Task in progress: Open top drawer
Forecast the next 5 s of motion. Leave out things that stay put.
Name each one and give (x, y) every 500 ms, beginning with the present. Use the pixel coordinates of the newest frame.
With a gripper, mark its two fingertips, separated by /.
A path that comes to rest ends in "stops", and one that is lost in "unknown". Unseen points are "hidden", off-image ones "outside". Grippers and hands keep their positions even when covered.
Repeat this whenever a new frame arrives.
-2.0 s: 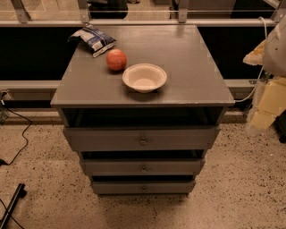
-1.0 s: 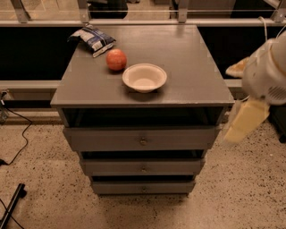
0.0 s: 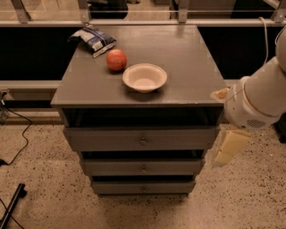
gray top drawer: (142, 130) (142, 130) (142, 130) (142, 130) (142, 130) (142, 130) (142, 130) (142, 130) (142, 130) (142, 132) (142, 136)
robot gripper with yellow fingers: (211, 95)/(216, 165) (214, 103)/(217, 172) (205, 110)/(211, 176) (191, 119)/(202, 179) (186, 120)/(198, 176) (182, 122)/(194, 173) (179, 117)/(189, 168) (177, 119)/(186, 167) (174, 123)/(179, 161) (175, 126)/(176, 151) (176, 134)/(178, 144)

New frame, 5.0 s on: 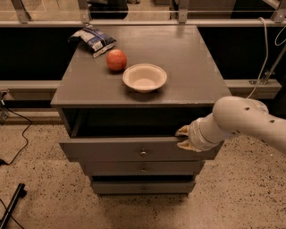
gray top drawer: (142, 136) (142, 136) (142, 136) (142, 136) (142, 136) (142, 136) (142, 136) (142, 136) (142, 138) (142, 148) (142, 157)
robot gripper with yellow fingers: (176, 134)/(178, 144) (176, 135)/(178, 147) (176, 135)/(178, 150) (176, 134)/(180, 159) (175, 129)/(184, 170) (174, 126)/(184, 170) (174, 132)/(178, 160) (174, 133)/(180, 163) (174, 136)/(185, 173) (174, 156)/(187, 189) (172, 166)/(187, 199)

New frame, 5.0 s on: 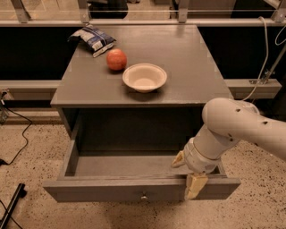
robot gripper with yellow fingers: (172, 166)/(187, 199) (178, 157)/(195, 196) (181, 151)/(194, 180) (183, 145)/(188, 157) (182, 145)/(184, 150) (179, 148)/(180, 152) (175, 151)/(177, 154) (175, 152)/(177, 156) (174, 156)/(177, 161) (173, 157)/(177, 166) (170, 150)/(176, 168)

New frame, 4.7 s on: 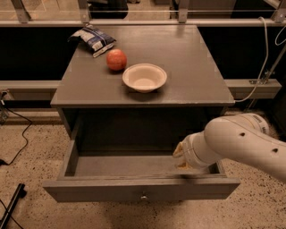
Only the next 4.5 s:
robot gripper with yellow fingers: (173, 156)/(177, 167) (169, 148)/(175, 168) (166, 148)/(167, 152) (164, 144)/(166, 148) (164, 148)/(166, 152) (165, 156)/(167, 160) (165, 164)/(168, 169) (166, 171)/(168, 176) stops

